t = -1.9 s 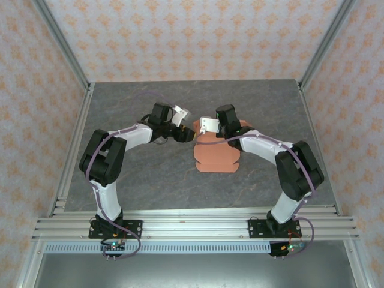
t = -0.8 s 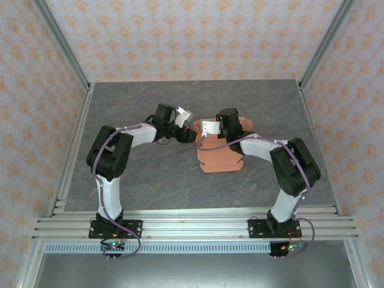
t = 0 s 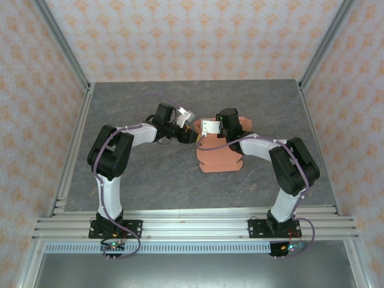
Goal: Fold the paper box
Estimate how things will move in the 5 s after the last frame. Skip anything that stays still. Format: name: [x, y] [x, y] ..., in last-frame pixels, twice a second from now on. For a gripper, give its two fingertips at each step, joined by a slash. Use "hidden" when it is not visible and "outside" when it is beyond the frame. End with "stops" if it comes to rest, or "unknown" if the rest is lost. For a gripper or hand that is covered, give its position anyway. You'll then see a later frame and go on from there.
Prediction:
robot's left gripper: [195, 134]/[200, 137] [194, 133]/[200, 137] [182, 128]/[189, 133] [186, 132]/[192, 135] [194, 132]/[199, 135] [197, 132]/[201, 135] [198, 132]/[203, 135] [199, 132]/[204, 135] [197, 130]/[203, 133] [195, 128]/[202, 132] [195, 127]/[203, 131]

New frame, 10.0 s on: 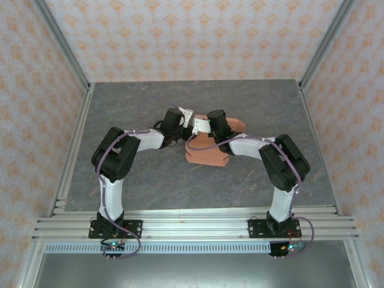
salmon paper box: [211, 139] [211, 139] [209, 139] [209, 139] [207, 139] [202, 137] [197, 138] [195, 137] stops
robot's left gripper: [192, 129]/[196, 130] [193, 126]/[195, 127] [192, 126]/[193, 126] [192, 126]/[193, 126] [191, 126]/[192, 126] [186, 125]/[187, 125] [182, 123]/[183, 123] [178, 124]/[178, 124] stops
robot's right gripper: [213, 117]/[213, 117] [213, 118]/[213, 118] [212, 118]/[212, 118] [212, 118]/[212, 118] [210, 118]/[210, 118] [208, 121]/[211, 112] [213, 115]/[227, 105] [205, 112]/[219, 111] [207, 120]/[223, 121] [209, 112]/[223, 119] [207, 113]/[220, 117]

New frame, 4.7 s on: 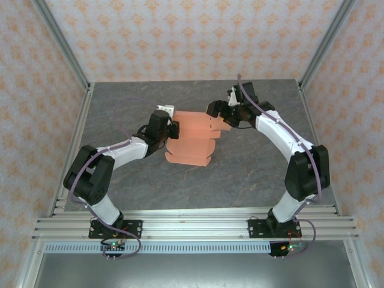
robot's right gripper: [208, 112]/[221, 119] [209, 113]/[225, 116] [206, 113]/[218, 113] [204, 119]/[215, 119] [202, 121]/[211, 124] [200, 114]/[209, 120] [201, 113]/[207, 117] [201, 112]/[210, 118] [207, 125]/[220, 130] [206, 135]/[221, 139] [202, 131]/[214, 135]

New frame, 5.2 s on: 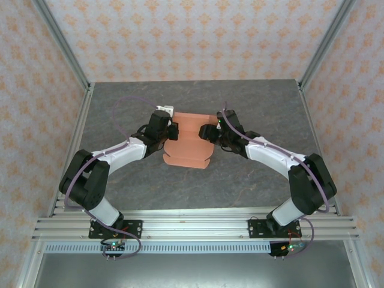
salmon paper box: [191, 139] [190, 139] [190, 139] [188, 137] [186, 135] [185, 134] stops
robot's right gripper: [201, 132]/[211, 135] [197, 133]/[206, 135] [202, 135]/[215, 136] [227, 116]/[242, 117] [224, 121]/[235, 121] [215, 126]/[221, 124] [209, 127]/[213, 125] [209, 124]/[212, 121] [207, 123]/[211, 121] stops

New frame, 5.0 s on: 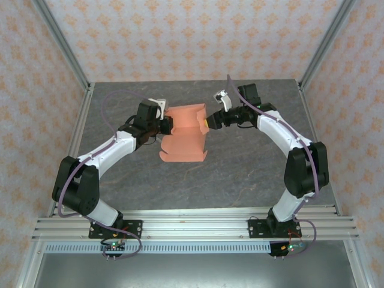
robot's right gripper: [204, 123]/[210, 118] [202, 125]/[208, 120] [201, 126]/[207, 122] [199, 127]/[205, 123] [202, 129]/[210, 125] [212, 136]/[227, 137] [203, 138]/[211, 142] [209, 142]/[210, 143] [211, 139]/[211, 139] [211, 136]/[212, 136] [220, 125]/[225, 129]

